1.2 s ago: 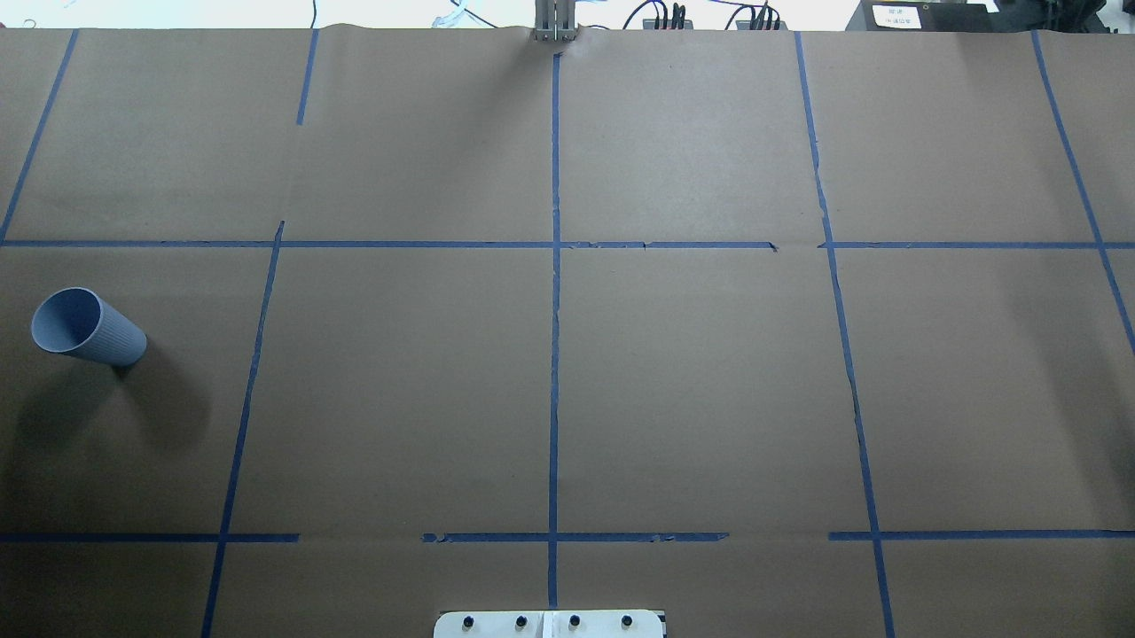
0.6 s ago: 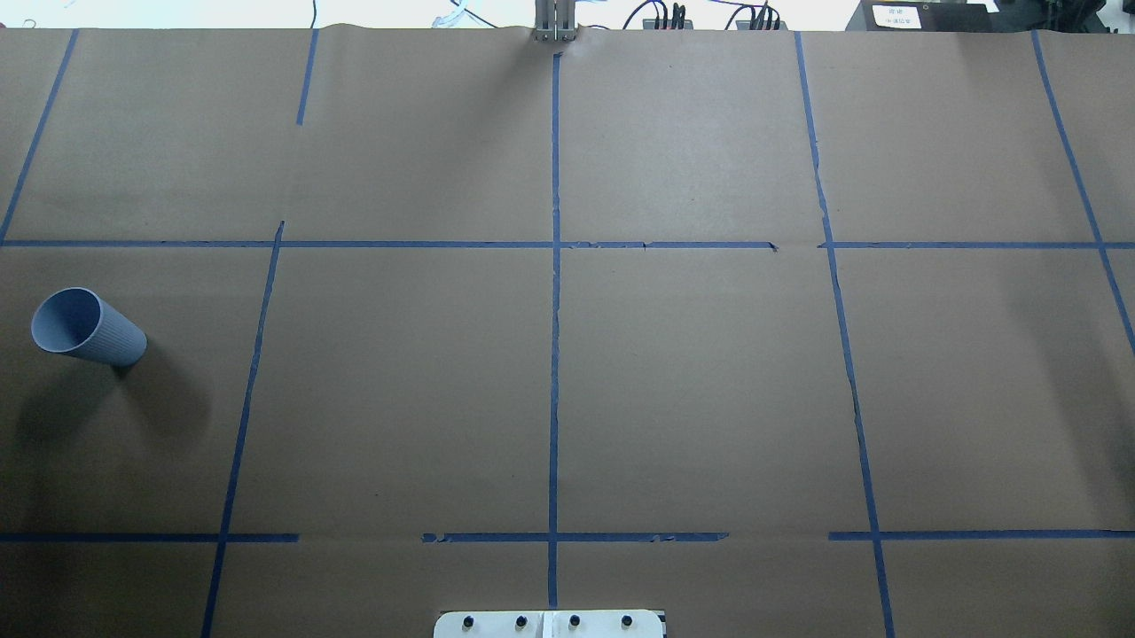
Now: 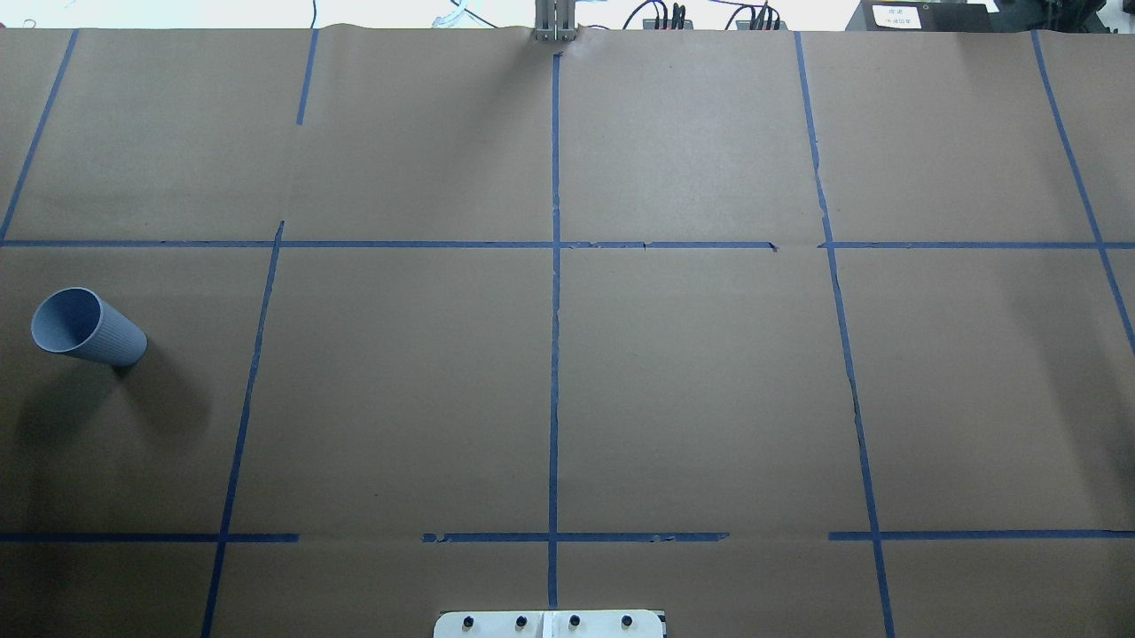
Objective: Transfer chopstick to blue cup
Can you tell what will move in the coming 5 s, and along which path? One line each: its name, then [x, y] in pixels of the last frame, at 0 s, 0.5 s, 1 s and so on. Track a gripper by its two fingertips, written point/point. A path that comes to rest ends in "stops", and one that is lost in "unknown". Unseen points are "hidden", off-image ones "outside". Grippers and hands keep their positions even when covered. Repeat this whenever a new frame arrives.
blue cup: [89, 328] [89, 328] [89, 328] [89, 328] [112, 313] [266, 317] [483, 334] [520, 346] [557, 359] stops
robot's left gripper: outside outside outside [4, 327]/[68, 329] [44, 330]/[76, 331] [221, 290]/[225, 289] [471, 345]/[474, 344] [524, 352]/[528, 351] [533, 367]/[536, 367] [526, 368]/[548, 364] [468, 345]/[535, 332]

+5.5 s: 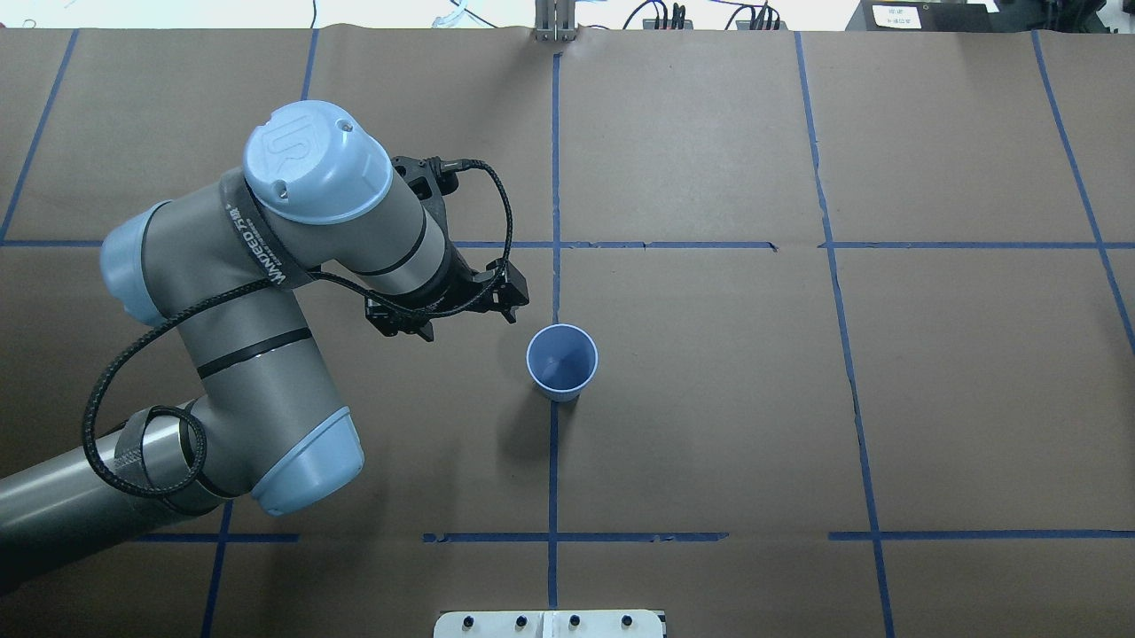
pink chopstick: hidden hidden hidden hidden hidden hidden hidden hidden [1059, 173] [873, 202] [687, 239]
robot's left gripper: [434, 333]/[508, 316] [433, 332]/[508, 314] [430, 332]/[505, 313] [430, 332]/[504, 313] [430, 332]/[505, 313] [429, 332]/[503, 313] [426, 329]/[501, 311] [426, 327]/[501, 309] [415, 321]/[491, 301] [367, 294]/[443, 273] [345, 287]/[420, 267]
robot's right gripper: outside outside outside outside outside outside outside outside [1107, 100]/[1112, 100] [823, 117]/[828, 119] [629, 184]/[635, 186]

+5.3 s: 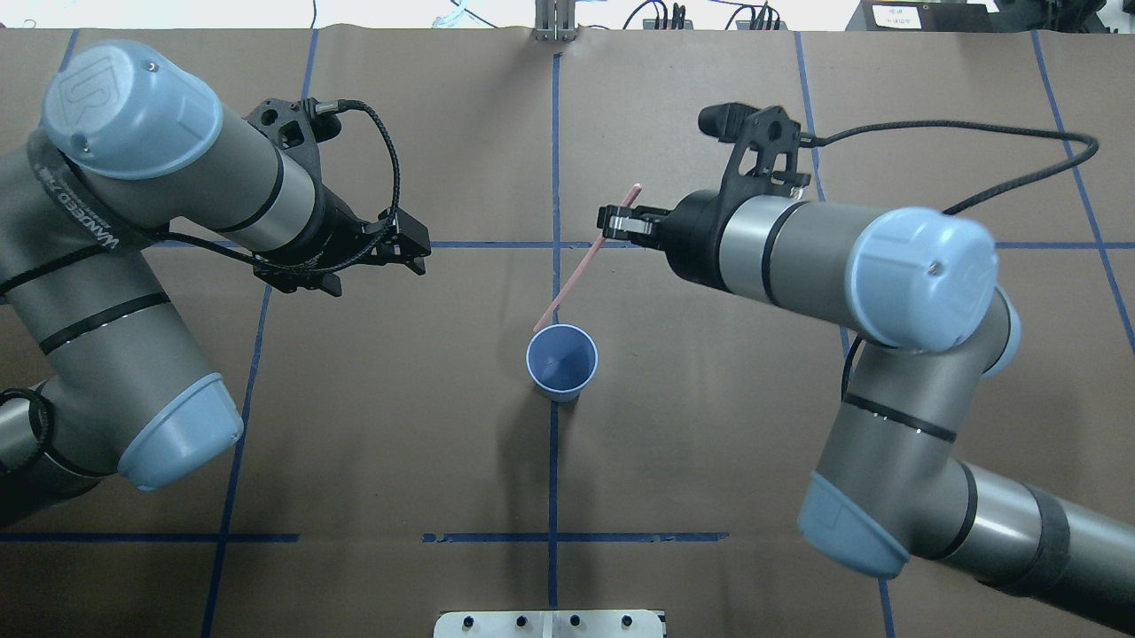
pink chopstick: [587, 259] [583, 282] [579, 306] [576, 324] stops
robot's left gripper: [343, 287]/[419, 267] [344, 289]/[420, 269] [345, 289]/[421, 269] [341, 290]/[416, 270] [245, 286]/[323, 282] [45, 257]/[122, 272] outside outside outside outside outside
robot's right gripper: [602, 215]/[609, 216] [602, 252]/[609, 252] [597, 284]/[604, 284] [587, 282]/[634, 283] [695, 292]/[763, 283] [958, 242]/[1018, 226] outside outside outside outside outside

